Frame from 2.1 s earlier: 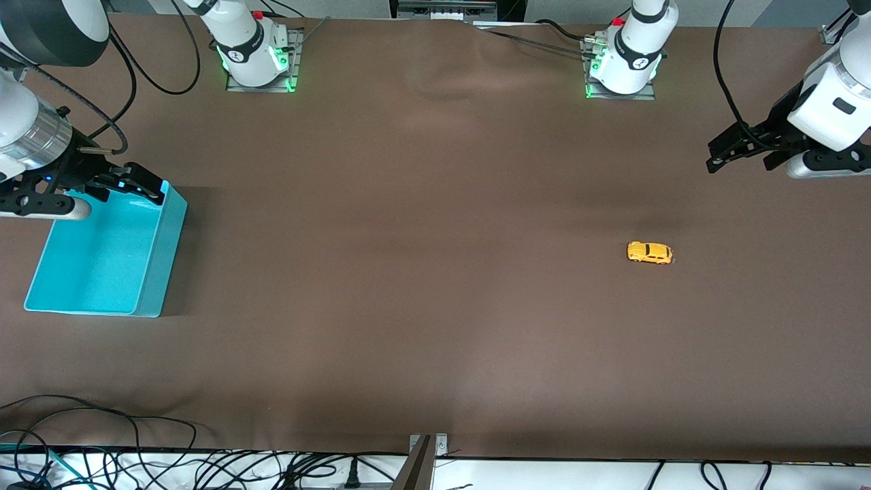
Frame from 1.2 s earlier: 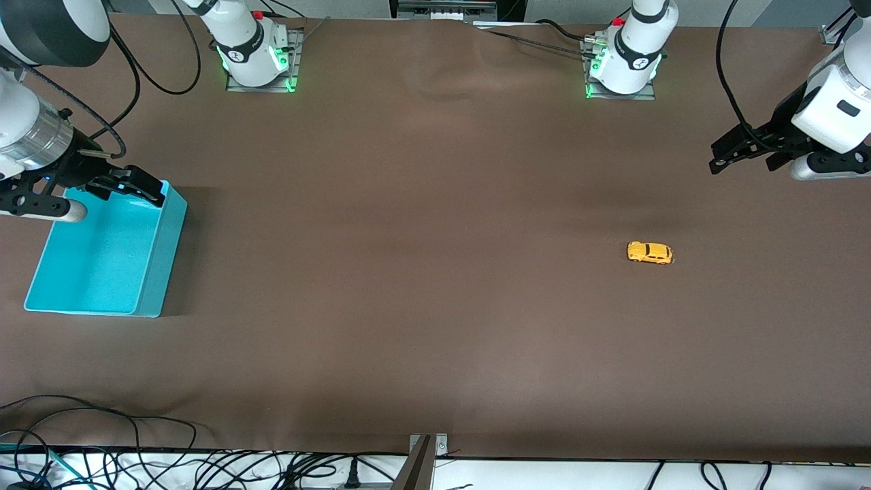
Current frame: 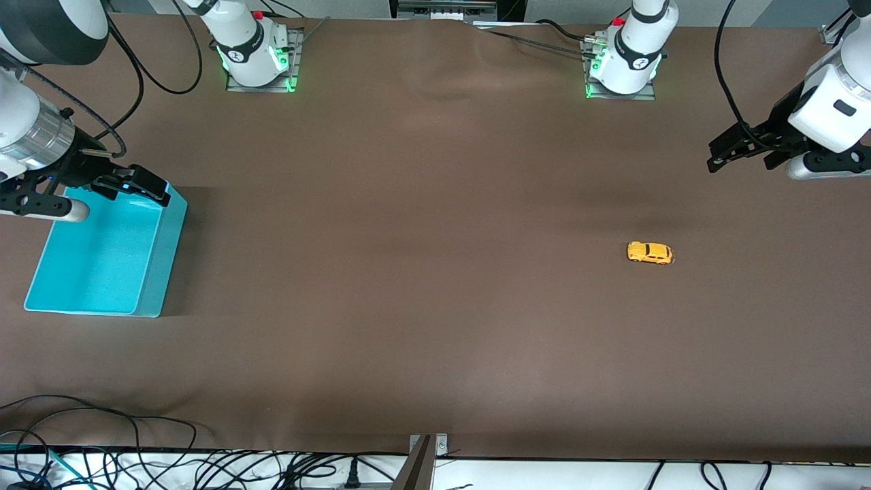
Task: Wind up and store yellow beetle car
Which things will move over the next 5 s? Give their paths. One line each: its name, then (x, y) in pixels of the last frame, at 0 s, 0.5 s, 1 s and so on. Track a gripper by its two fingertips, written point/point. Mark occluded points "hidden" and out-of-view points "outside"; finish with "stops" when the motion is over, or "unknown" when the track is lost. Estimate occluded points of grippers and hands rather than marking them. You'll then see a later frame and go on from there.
robot's left gripper: (712, 166)/(764, 164) (712, 166)/(765, 163) (712, 165)/(765, 163) (708, 165)/(761, 163) (677, 185)/(725, 196) (670, 202)/(708, 225) (664, 227)/(690, 260) (666, 239)/(678, 277) (657, 239)/(662, 275) (650, 234)/(654, 268) (655, 236)/(659, 264)

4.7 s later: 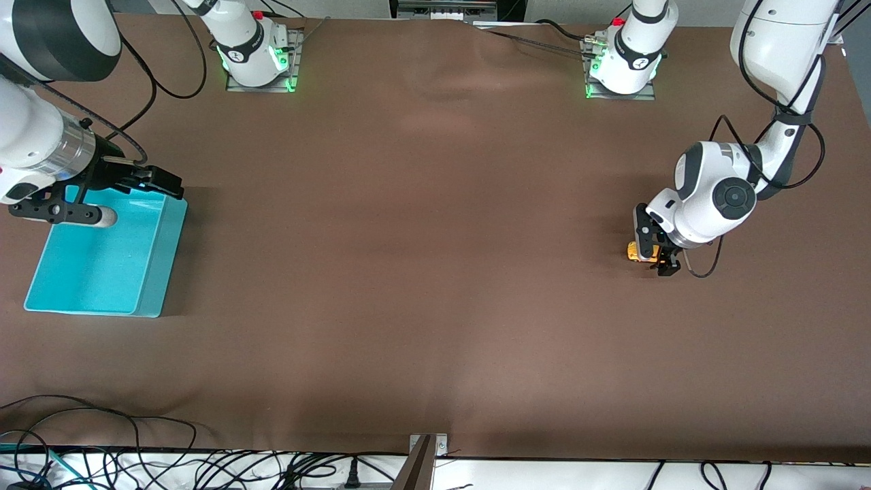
yellow beetle toy car: (649, 252) (648, 252) (640, 251) (622, 250) (604, 249) (640, 252) (688, 254) (731, 256) (730, 256) (703, 261) (668, 263)
robot's left gripper: (651, 233)/(655, 267) (654, 240)/(656, 260) (652, 243)/(654, 260) (617, 246)/(618, 263) (605, 242)/(605, 258) (644, 246)/(645, 262) (699, 249)/(700, 265) (739, 248)/(741, 265) (739, 248)/(741, 265) (709, 254)/(711, 271) (655, 258)/(657, 274)

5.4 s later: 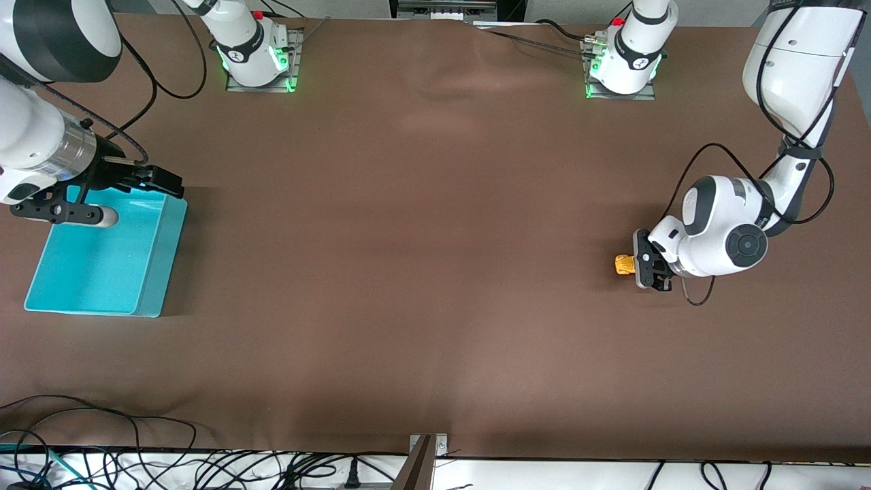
yellow beetle toy car: (637, 264) (670, 263) (702, 263) (711, 262) (719, 262) (725, 260) (693, 258) (569, 264) (411, 280) (280, 300) (189, 313)
robot's left gripper: (642, 256)/(644, 273) (660, 256)/(661, 273) (710, 255)/(711, 272) (726, 254)/(727, 271) (730, 254)/(730, 271) (733, 253)/(734, 271) (734, 235)/(732, 268) (736, 244)/(734, 282) (743, 250)/(743, 291) stops

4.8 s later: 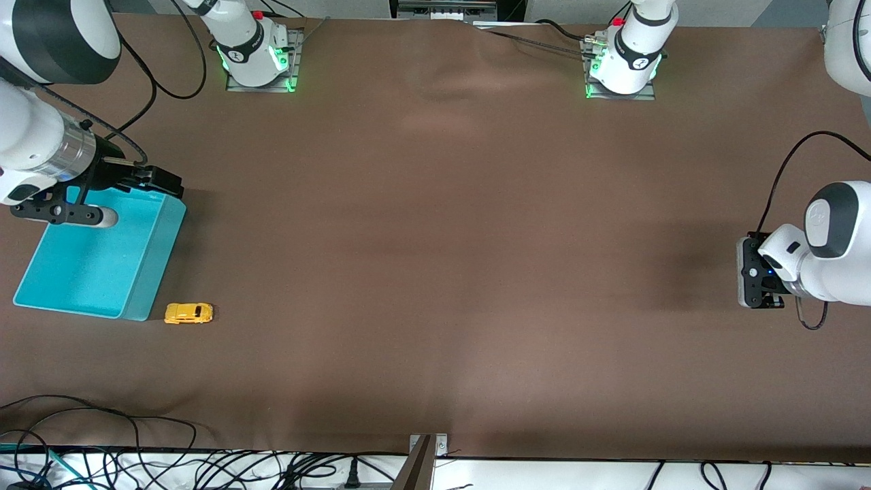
yellow beetle toy car: (189, 313) (189, 313) (189, 313) (189, 313) (189, 313) (189, 313) (189, 313) (191, 313) (189, 311) (159, 300) (118, 281)
robot's left gripper: (741, 249)/(743, 290) (736, 241)/(749, 283) (716, 221)/(742, 260) (712, 207)/(755, 239) (710, 178)/(759, 192) (713, 158)/(763, 168) (716, 173)/(766, 181) (744, 177)/(798, 184) stops
robot's right gripper: (130, 187)/(178, 192) (137, 208)/(186, 199) (148, 253)/(191, 228) (147, 292)/(181, 259) (167, 307)/(192, 272) (175, 314)/(192, 278) (186, 328)/(198, 292) (197, 325)/(202, 302) (204, 325)/(207, 305) (167, 314)/(170, 292) (115, 289)/(119, 267)

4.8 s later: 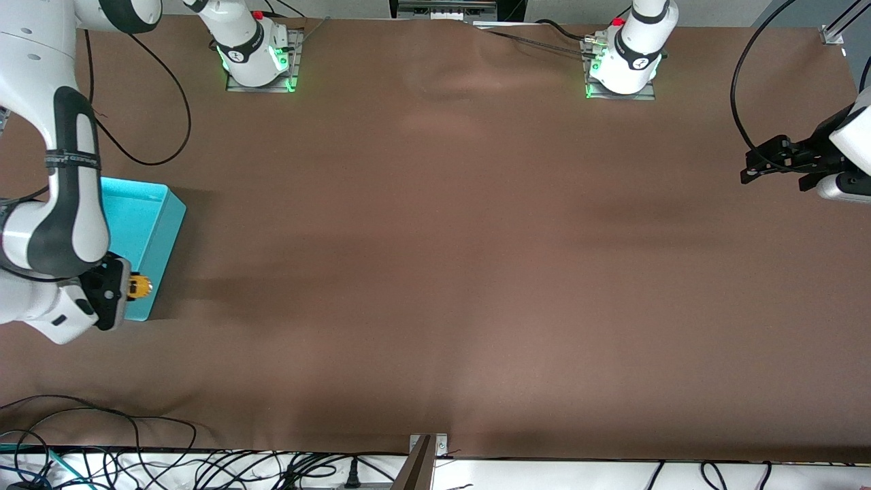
yellow beetle toy car: (128, 286) (96, 270) (94, 262) (102, 260) (113, 262) (123, 259) stops
robot's left gripper: (744, 178)/(798, 184) (744, 178)/(798, 184) (744, 178)/(798, 184) (739, 178)/(793, 185) (730, 161)/(783, 170) (741, 153)/(796, 161) (738, 155)/(792, 164) (747, 151)/(801, 161) (761, 137)/(818, 147) (762, 129)/(818, 138) (762, 116)/(816, 132)
robot's right gripper: (132, 297)/(135, 275) (97, 280)/(102, 258) (99, 271)/(103, 251) (107, 269)/(110, 249) (123, 271)/(126, 252) (126, 275)/(131, 249) (110, 280)/(117, 248) (78, 279)/(94, 244) (61, 266)/(91, 237) (37, 245)/(82, 231) (46, 226)/(96, 224)

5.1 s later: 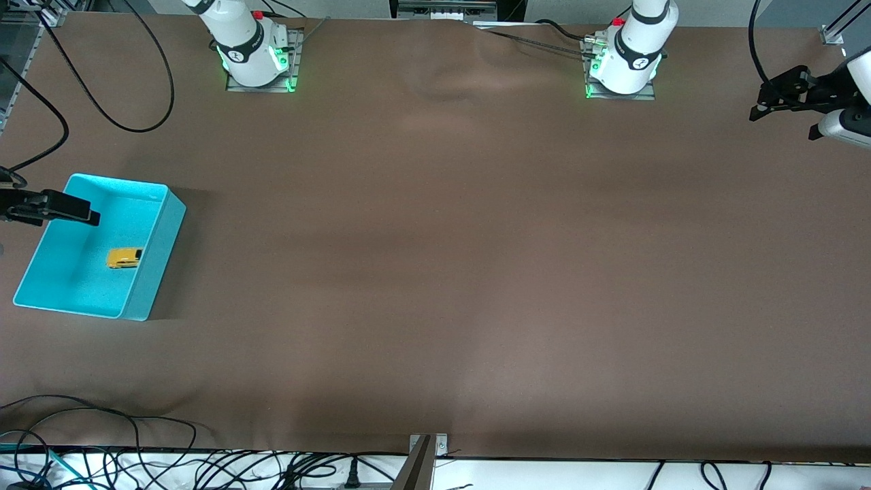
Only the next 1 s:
robot's right gripper: (45, 221)/(96, 220) (44, 191)/(95, 194) (54, 162)/(106, 167)

